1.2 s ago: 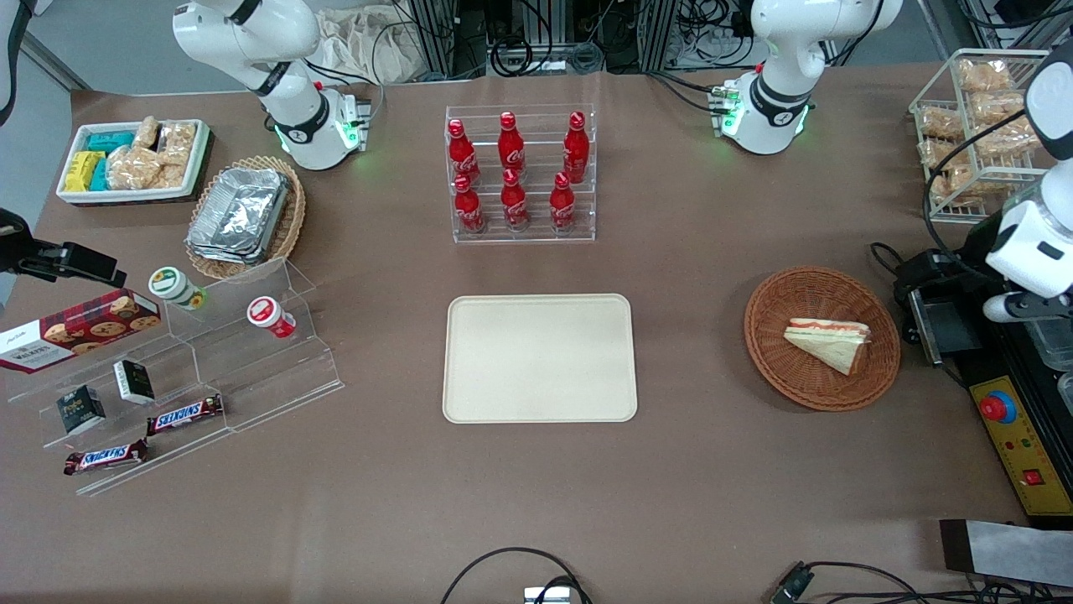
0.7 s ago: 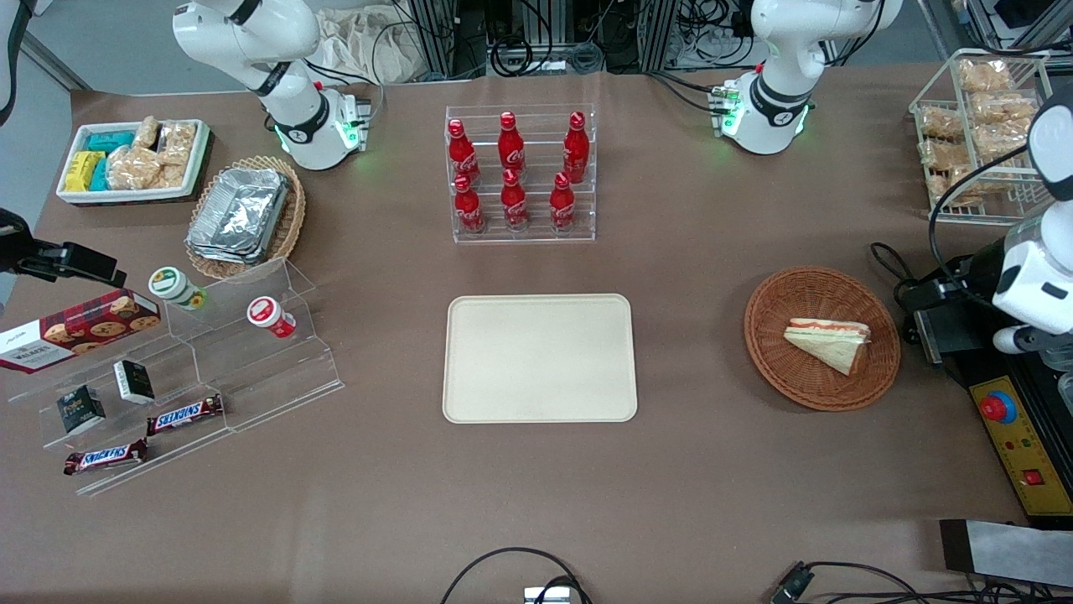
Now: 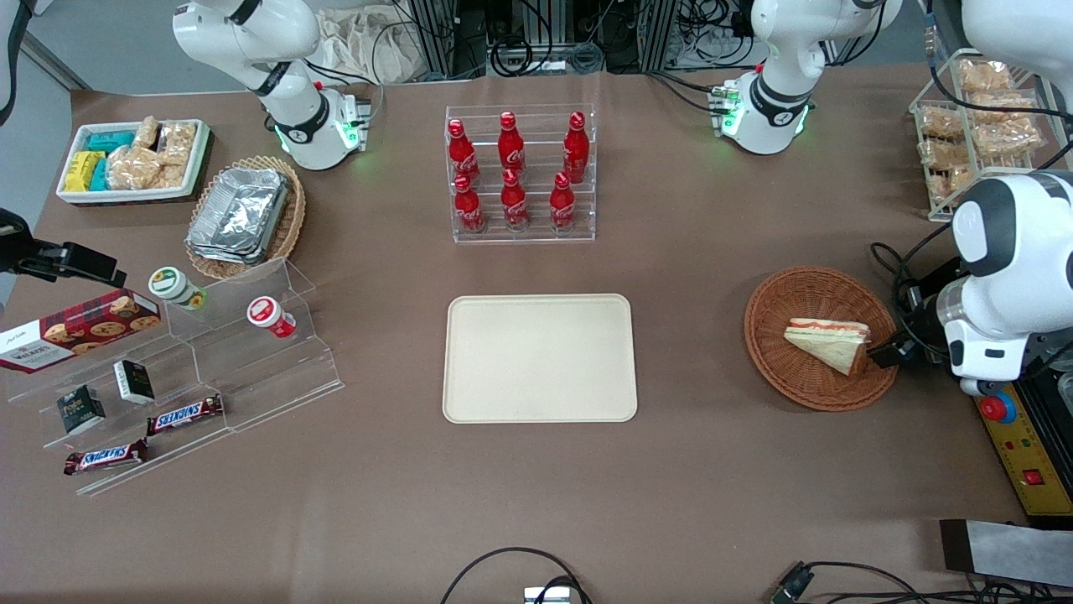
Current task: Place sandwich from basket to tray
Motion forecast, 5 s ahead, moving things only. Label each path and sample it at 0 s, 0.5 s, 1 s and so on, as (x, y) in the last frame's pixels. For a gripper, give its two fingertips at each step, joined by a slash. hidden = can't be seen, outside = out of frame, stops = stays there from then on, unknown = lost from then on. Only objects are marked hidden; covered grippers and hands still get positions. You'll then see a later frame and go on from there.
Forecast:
wrapped triangular sandwich: (830, 342) (830, 342) (830, 342) (831, 341) (837, 338) (815, 335) (682, 337) hidden hidden hidden (609, 359)
gripper: (874, 353)/(911, 320) (858, 351)/(888, 318) (840, 348)/(868, 316) (835, 349)/(856, 323) (852, 347)/(862, 334) (843, 347)/(852, 340) (682, 345)/(693, 343) (624, 359)/(634, 358) (606, 363)/(615, 363) (603, 359)/(639, 357) (693, 345)/(748, 335)

